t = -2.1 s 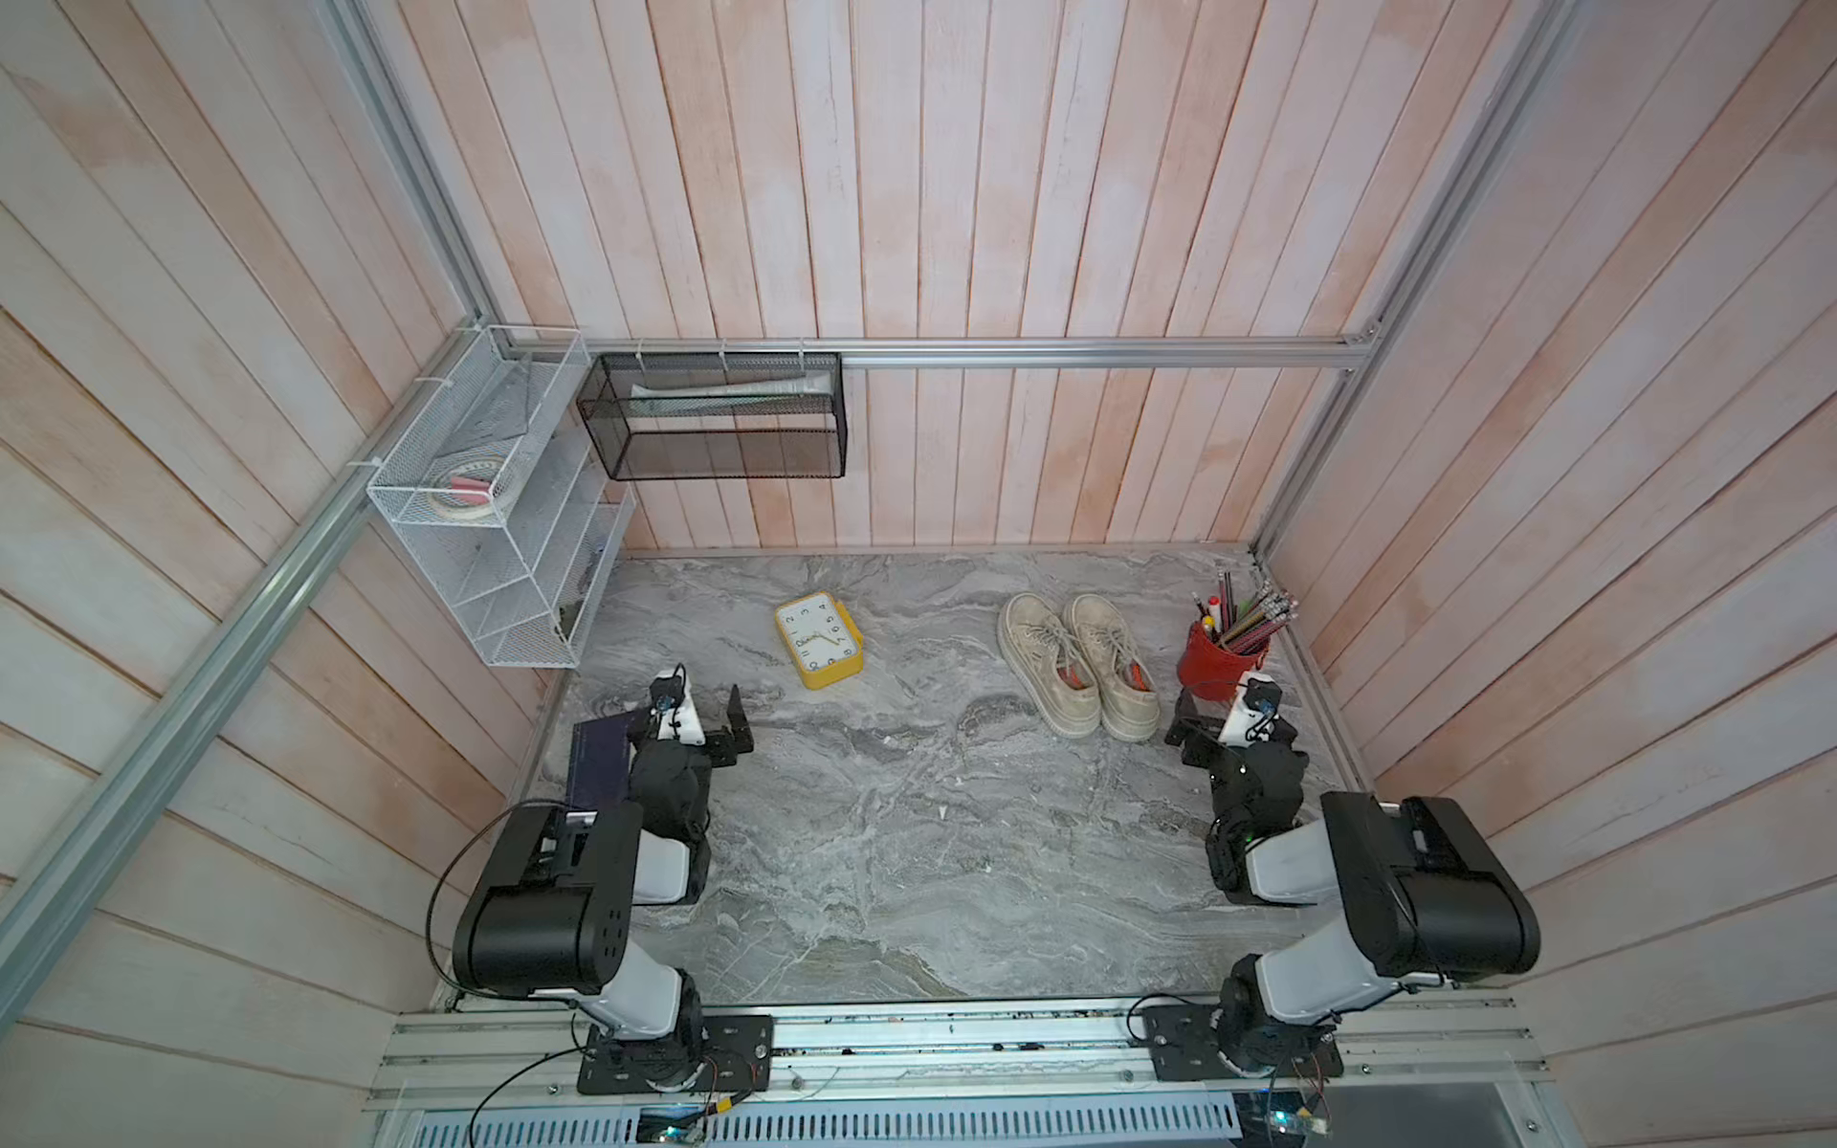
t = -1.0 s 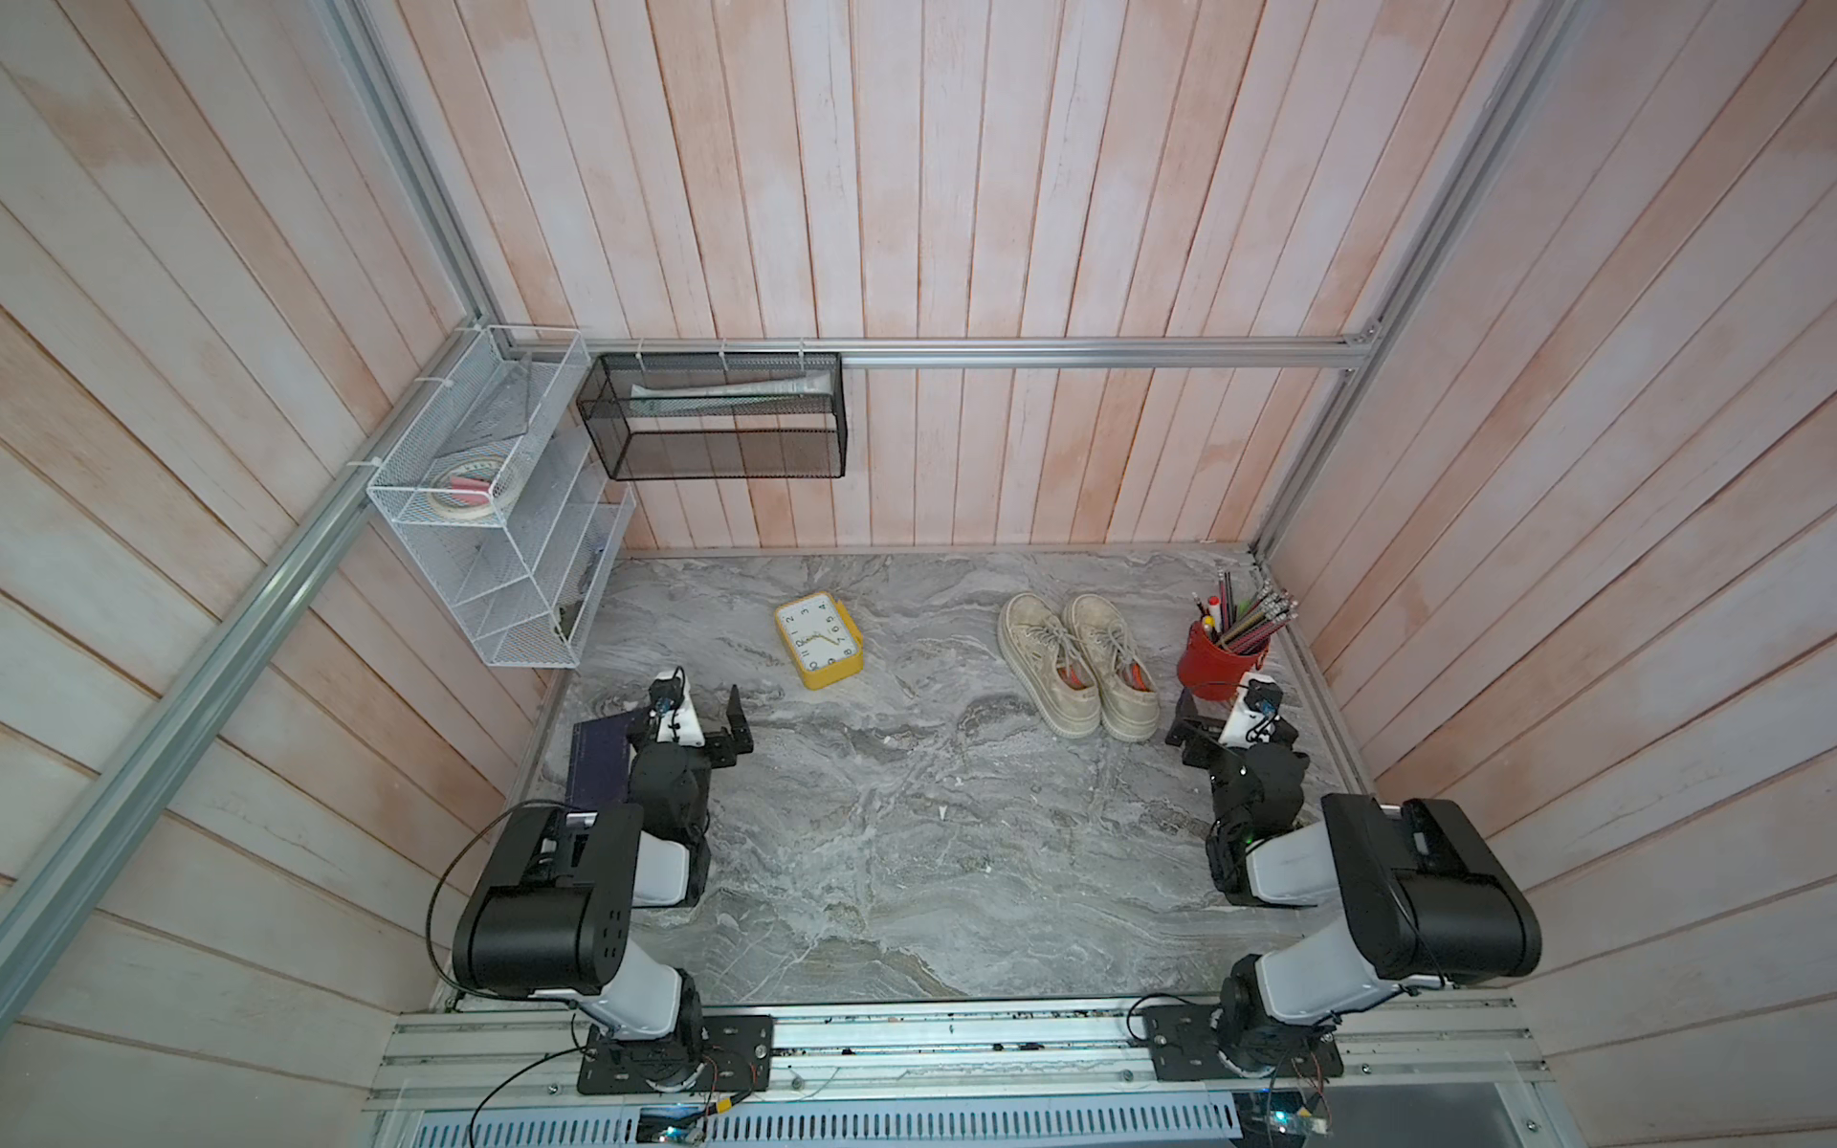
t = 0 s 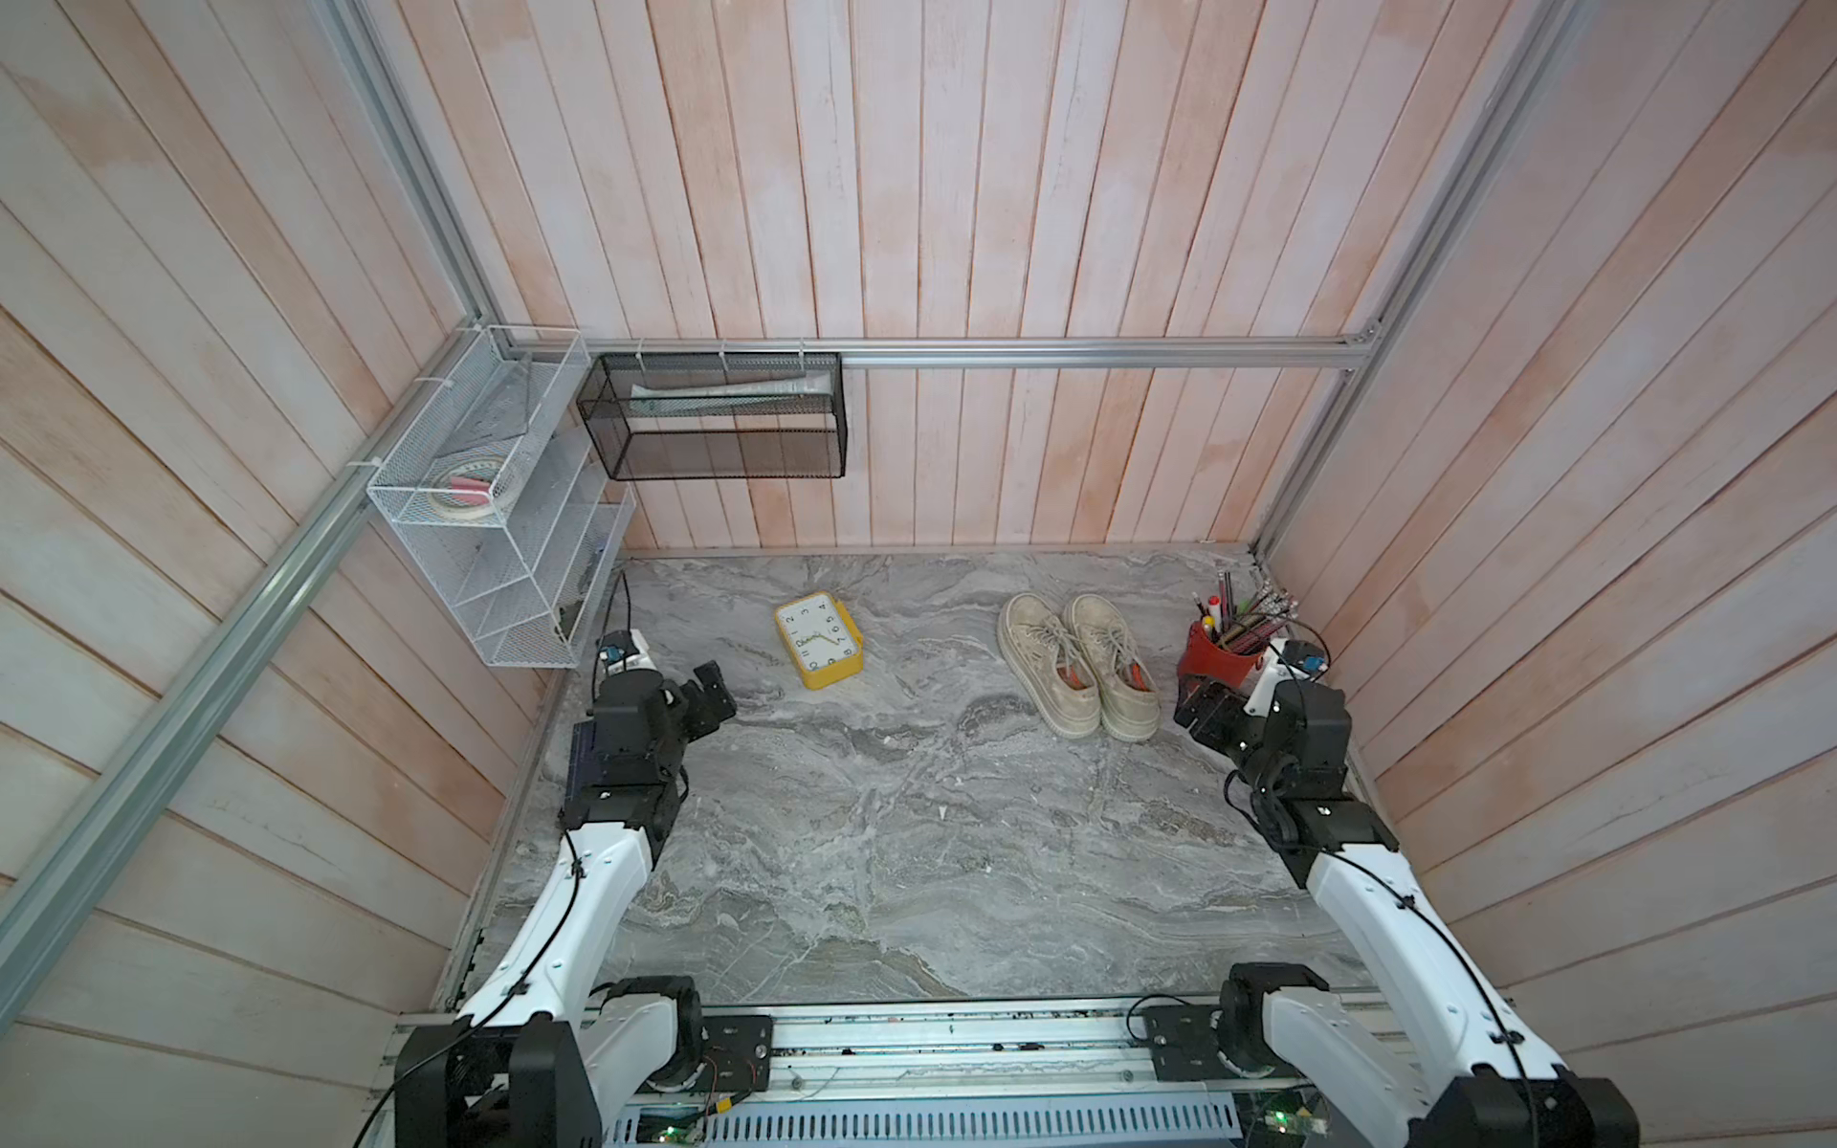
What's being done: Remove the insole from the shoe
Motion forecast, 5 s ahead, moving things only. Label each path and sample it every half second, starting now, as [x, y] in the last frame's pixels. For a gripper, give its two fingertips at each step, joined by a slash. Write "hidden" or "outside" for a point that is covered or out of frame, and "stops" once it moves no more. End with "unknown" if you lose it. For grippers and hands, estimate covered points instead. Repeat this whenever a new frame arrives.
beige lace-up shoe: [1048, 666] [1048, 666] [1048, 666] [1043, 668] [1010, 692] [944, 743] [933, 743] [933, 740] [933, 740] [913, 742] [884, 743]
robot's left gripper: [649, 696]/[714, 667] [793, 709]/[841, 689] [852, 740]/[900, 722] [851, 738]/[899, 720] [832, 750]/[882, 725] [795, 753]/[843, 721] [798, 756]/[847, 730] [871, 760]/[912, 757] [900, 749]/[929, 751] [901, 744]/[902, 744] [856, 753]/[885, 745]
robot's right gripper: [1186, 677]/[1236, 702] [1073, 682]/[1109, 688] [1045, 670]/[1070, 671] [1043, 675]/[1050, 675] [994, 688]/[995, 688] [923, 738]/[924, 738] [902, 743]/[924, 743] [989, 727]/[1009, 734] [1026, 718]/[1045, 725] [1020, 711]/[1037, 715] [967, 705]/[983, 705]

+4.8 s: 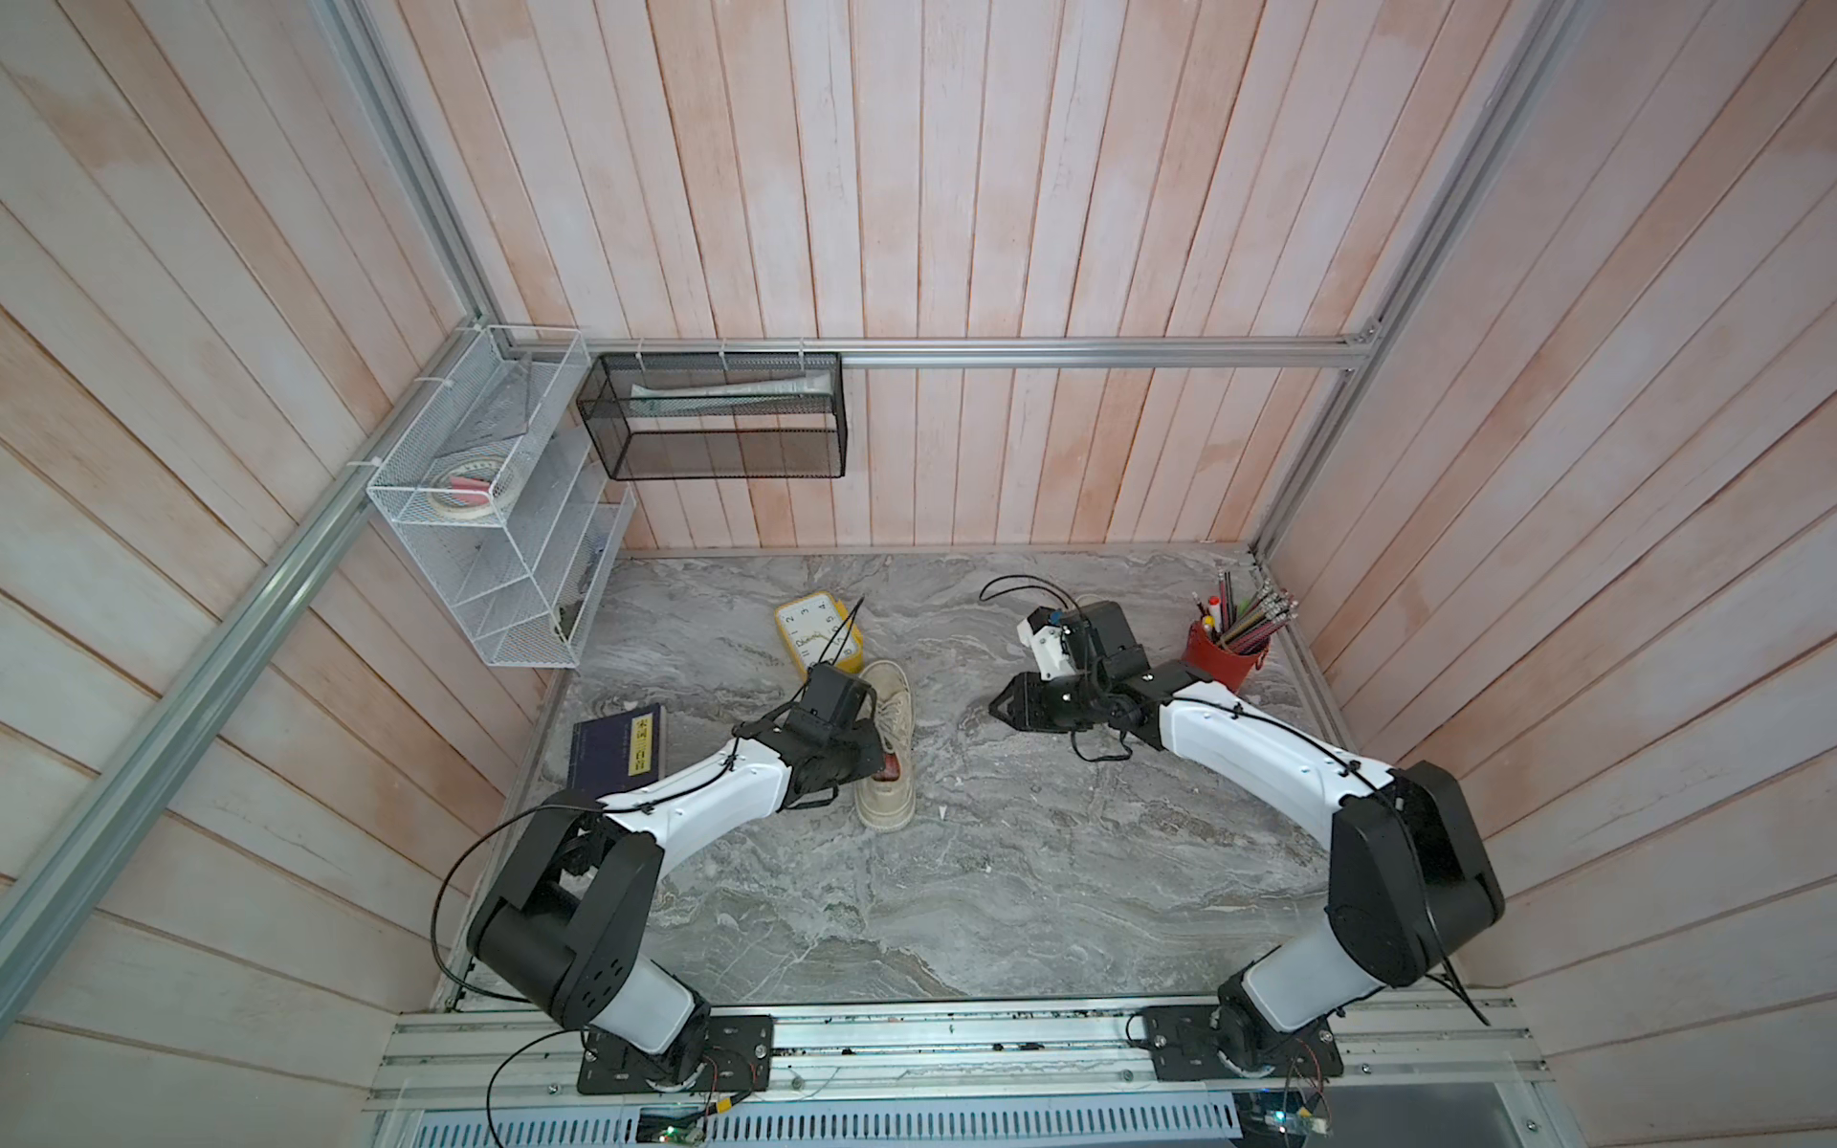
robot's left gripper: [865, 755]/[869, 754] [833, 728]/[865, 717] [823, 749]/[852, 733] [849, 776]/[875, 761] [865, 773]/[874, 768] [868, 772]/[869, 771] [867, 769]/[868, 768] [867, 769]/[868, 768] [868, 759]/[869, 758] [898, 768]/[901, 767] [854, 735]/[864, 728]
robot's right gripper: [991, 709]/[1007, 710] [954, 721]/[971, 718] [909, 742]/[924, 735] [890, 734]/[901, 729] [889, 733]/[890, 732] [898, 707]/[899, 706] [897, 657]/[898, 657] [834, 656]/[851, 648] [887, 651]/[909, 642] [902, 728]/[920, 726] [903, 741]/[919, 739]

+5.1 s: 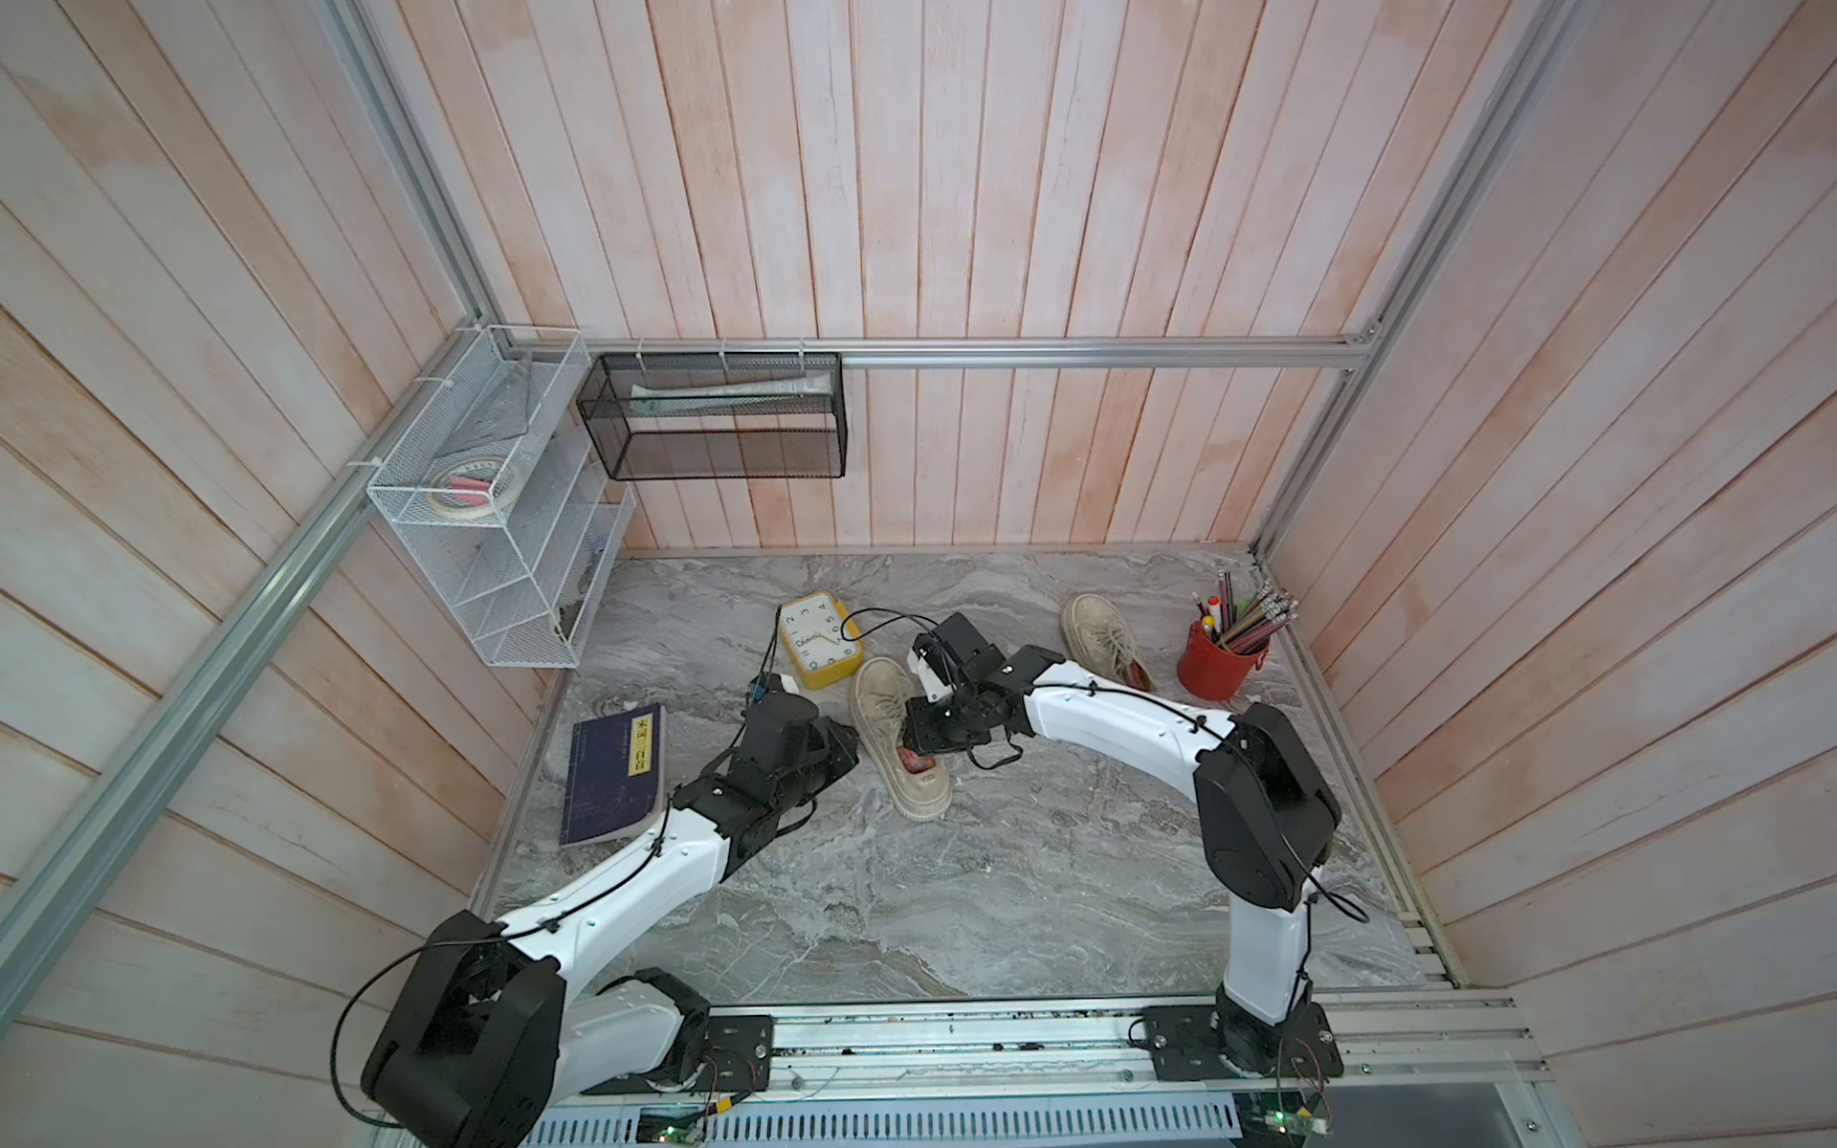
robot's left gripper: [845, 741]/[856, 733] [852, 759]/[865, 750] [873, 777]/[895, 763] [889, 766]/[911, 753] [888, 769]/[904, 760] [885, 771]/[901, 761] [885, 771]/[902, 763] [856, 758]/[880, 748] [811, 774]/[837, 761] [830, 761]/[856, 776] [846, 777]/[863, 796]
robot's right gripper: [904, 743]/[920, 740] [909, 743]/[921, 742] [913, 733]/[914, 733] [915, 711]/[917, 711] [902, 655]/[903, 654] [888, 632]/[889, 632] [888, 612]/[889, 611] [843, 626]/[846, 625] [820, 677]/[841, 671] [980, 647]/[1004, 649] [1021, 672]/[1045, 676]

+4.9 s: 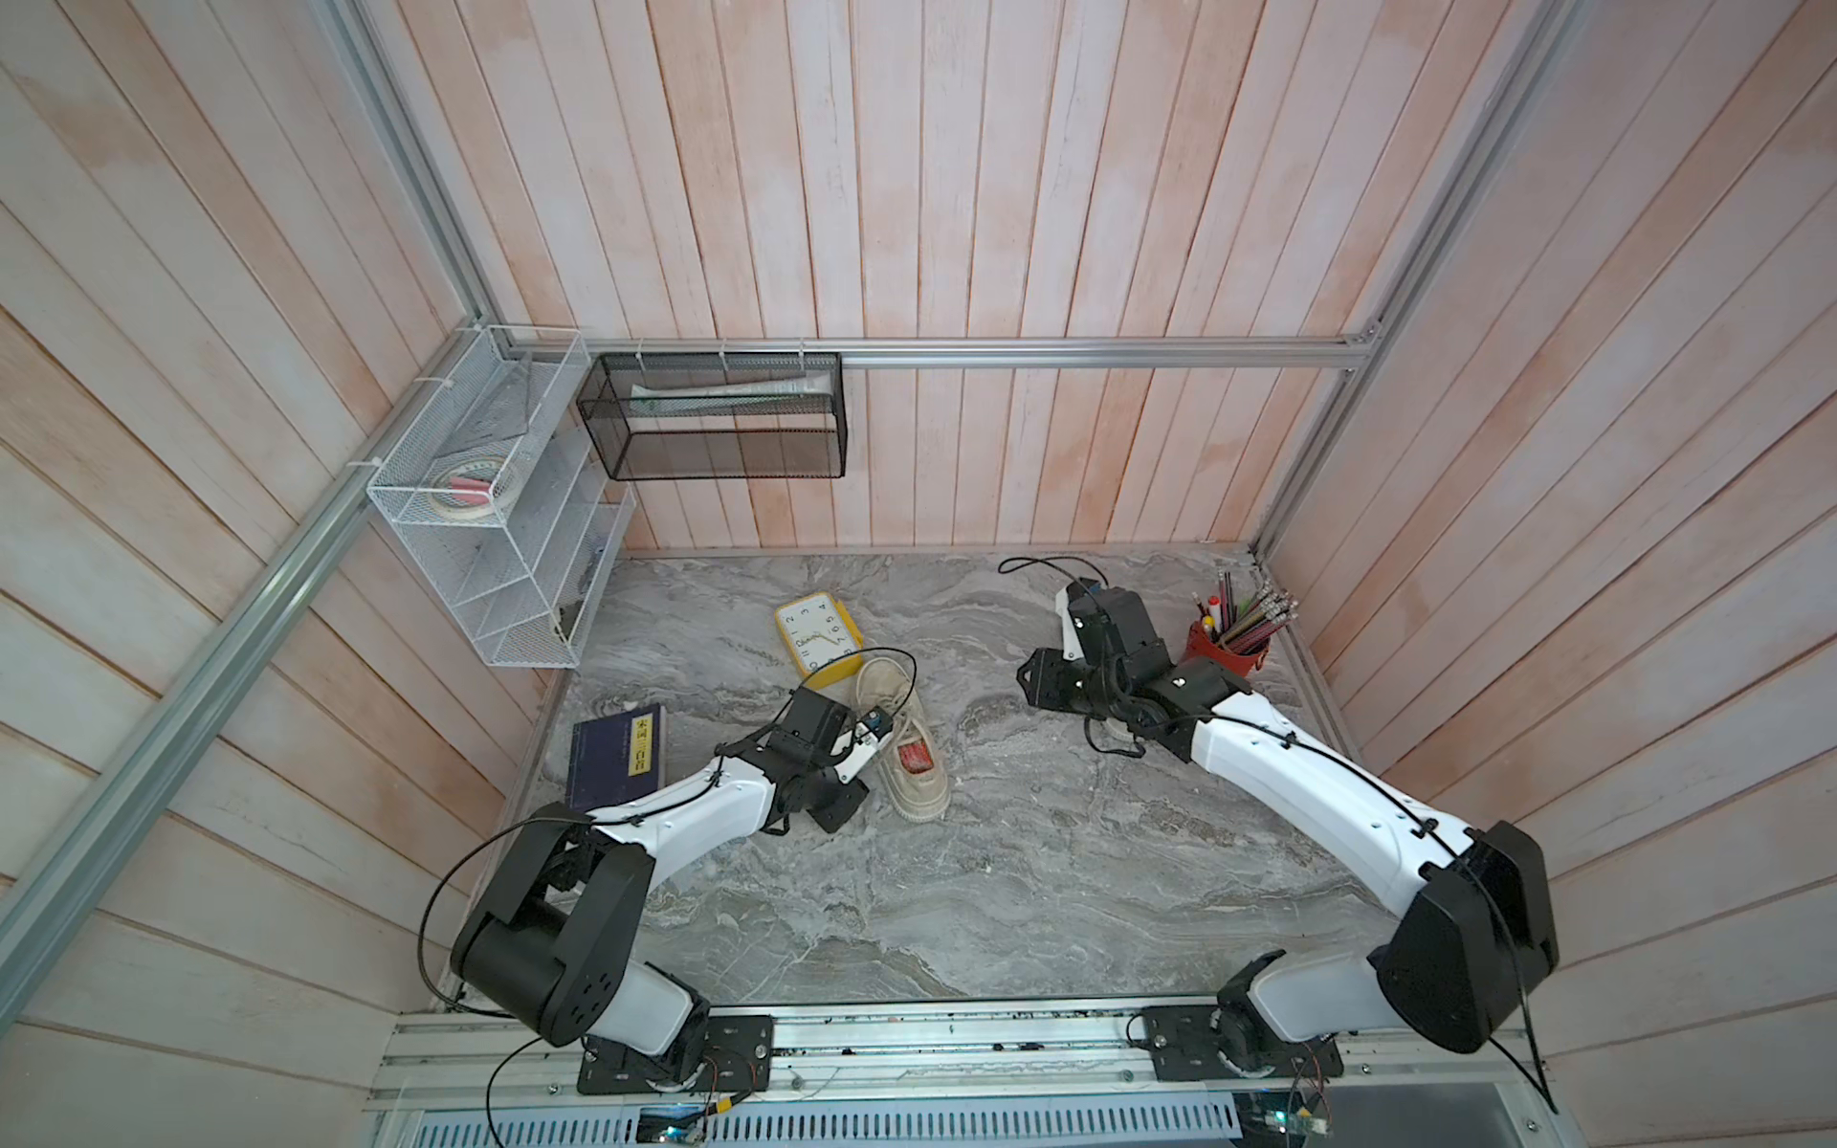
robot's left gripper: [839, 779]/[860, 801] [864, 776]/[867, 780] [873, 761]/[873, 762] [952, 704]/[962, 706] [940, 676]/[986, 672] [855, 774]/[887, 761] [875, 769]/[905, 756] [879, 751]/[903, 744] [879, 742]/[880, 742] [892, 759]/[893, 759] [906, 760]/[909, 758]
robot's right gripper: [1019, 674]/[1043, 677] [1027, 671]/[1052, 675] [1031, 674]/[1056, 678] [1028, 676]/[1052, 680] [1031, 690]/[1053, 694] [956, 736]/[975, 732] [913, 744]/[933, 739] [912, 734]/[924, 731] [926, 726]/[927, 726] [920, 733]/[931, 732] [933, 691]/[946, 702]

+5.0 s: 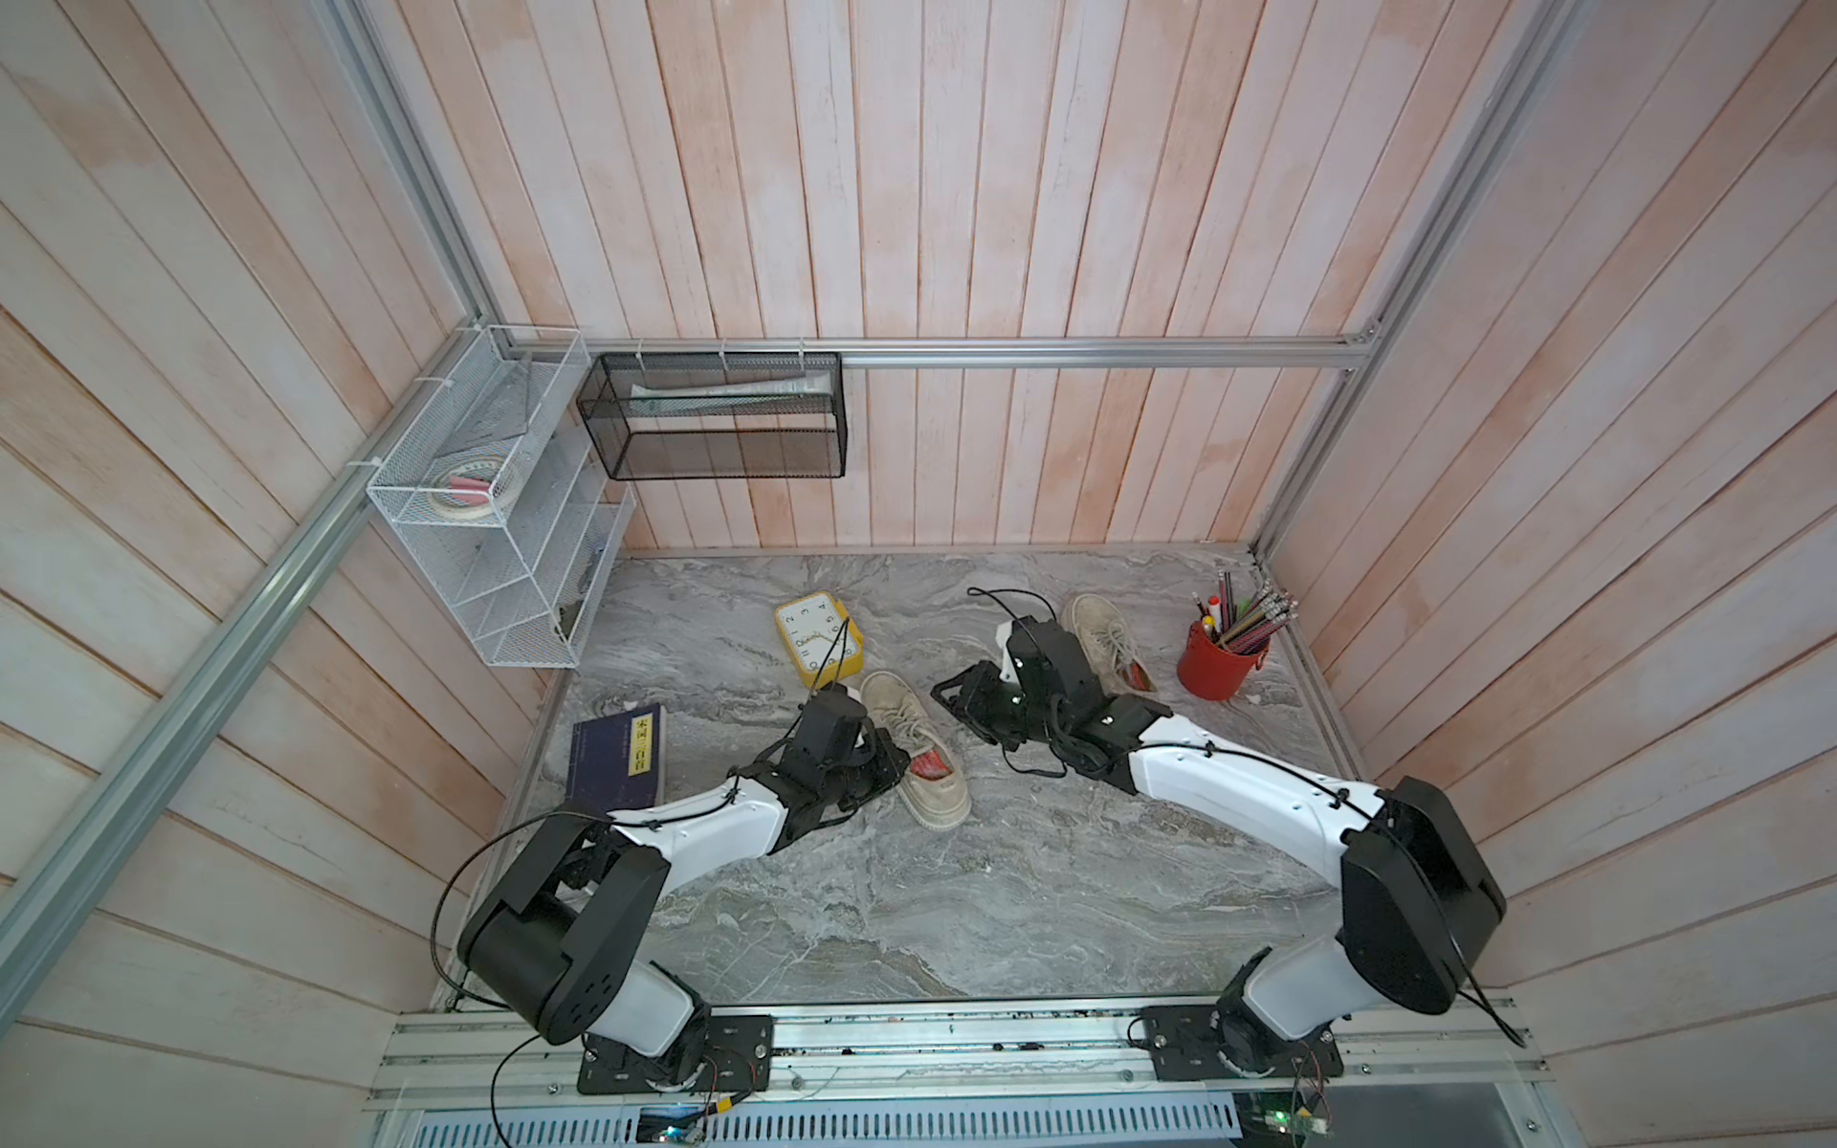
robot's left gripper: [905, 760]/[909, 758] [848, 757]/[869, 742] [858, 772]/[881, 758] [892, 768]/[919, 757] [897, 775]/[922, 764] [912, 762]/[915, 760] [911, 764]/[912, 764] [912, 773]/[912, 772] [902, 805]/[903, 805] stops
robot's right gripper: [933, 691]/[946, 702] [915, 717]/[930, 747] [901, 720]/[913, 756] [902, 697]/[911, 733] [901, 696]/[912, 730] [896, 690]/[907, 719] [886, 679]/[905, 698] [890, 676]/[914, 699] [925, 613]/[951, 640] [947, 644]/[977, 651] [946, 763]/[976, 756]

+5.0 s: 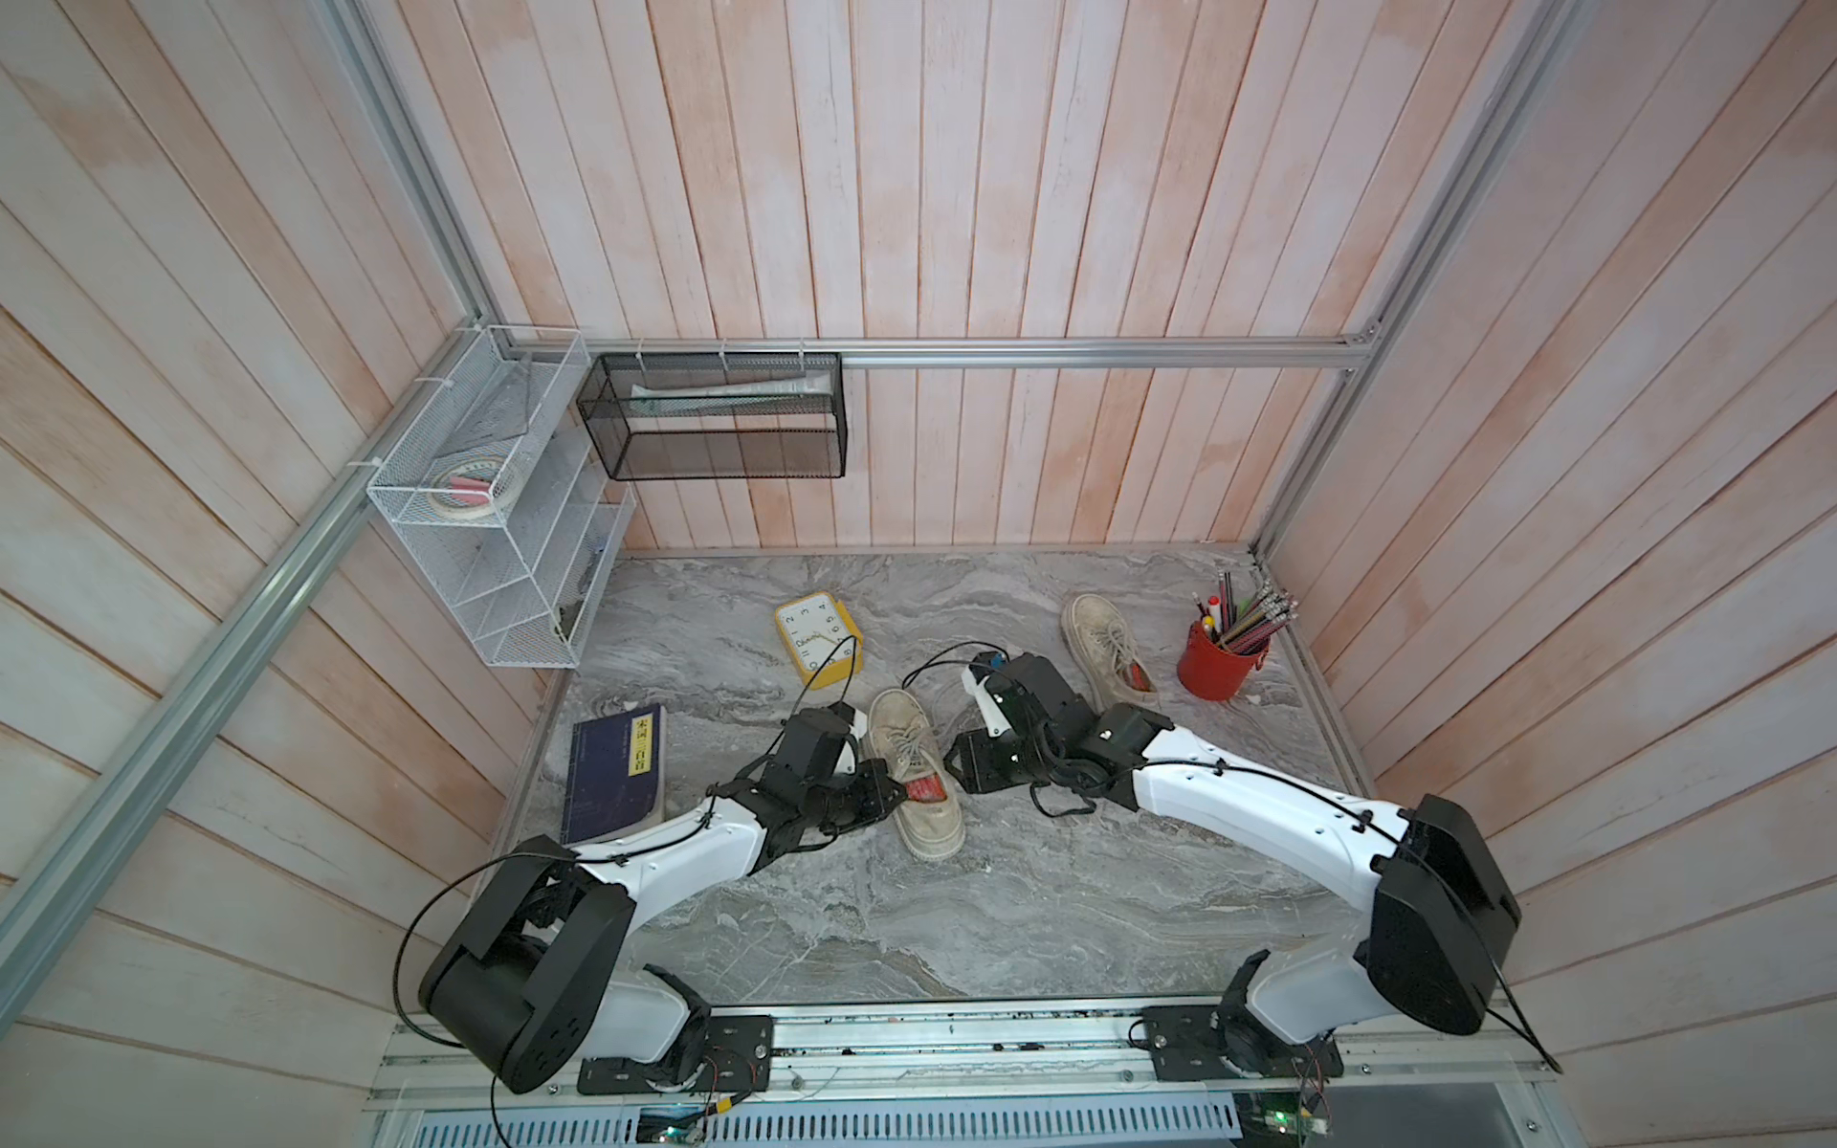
robot's left gripper: [904, 794]/[905, 794] [905, 794]/[906, 793] [905, 794]/[906, 793] [912, 774]/[913, 774] [906, 773]/[923, 766] [855, 777]/[874, 764] [851, 804]/[871, 791] [853, 810]/[872, 797] [868, 805]/[887, 793] [893, 796]/[915, 784] [907, 780]/[911, 778]
robot's right gripper: [946, 763]/[976, 756] [919, 784]/[949, 774] [943, 771]/[951, 769] [962, 754]/[963, 753] [950, 753]/[968, 750] [932, 763]/[943, 760] [913, 785]/[934, 776] [915, 786]/[931, 780] [925, 779]/[926, 779] [925, 775]/[925, 775] [932, 762]/[932, 761]

